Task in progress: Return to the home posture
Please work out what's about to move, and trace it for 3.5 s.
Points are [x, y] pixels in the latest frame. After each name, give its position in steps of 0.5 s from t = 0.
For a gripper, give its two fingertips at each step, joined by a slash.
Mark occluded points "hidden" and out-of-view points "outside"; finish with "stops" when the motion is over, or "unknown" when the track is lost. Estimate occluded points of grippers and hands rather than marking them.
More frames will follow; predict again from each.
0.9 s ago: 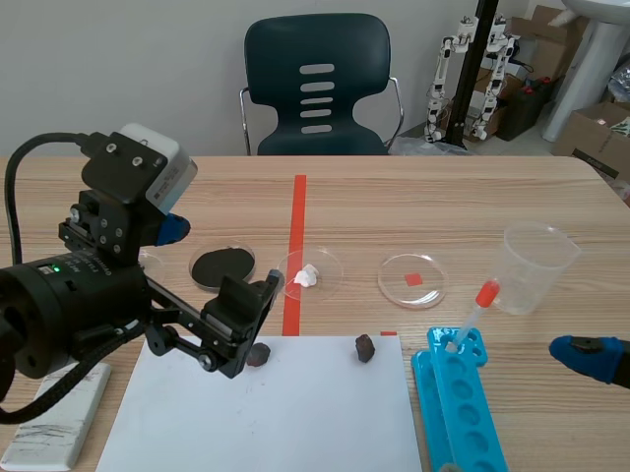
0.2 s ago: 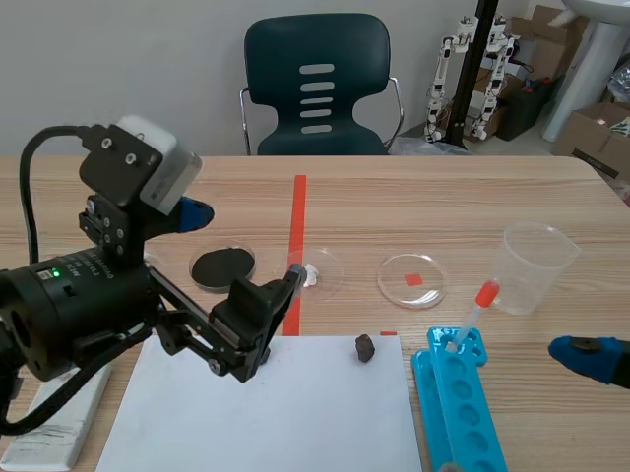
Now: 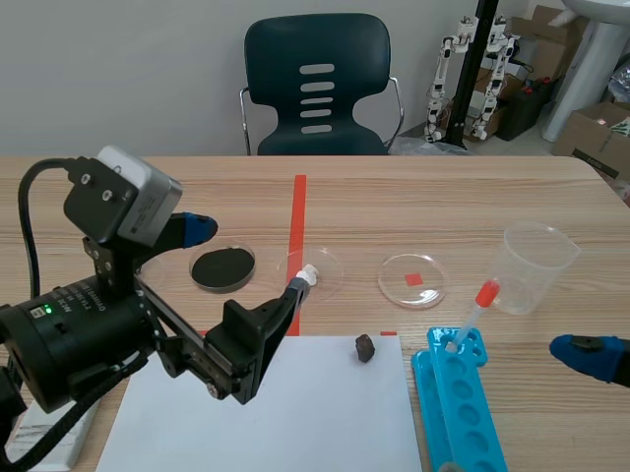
robot's left gripper: [216, 232]/[296, 280] [120, 266]/[193, 318] [41, 292]/[122, 374] [8, 304]/[97, 412] stops

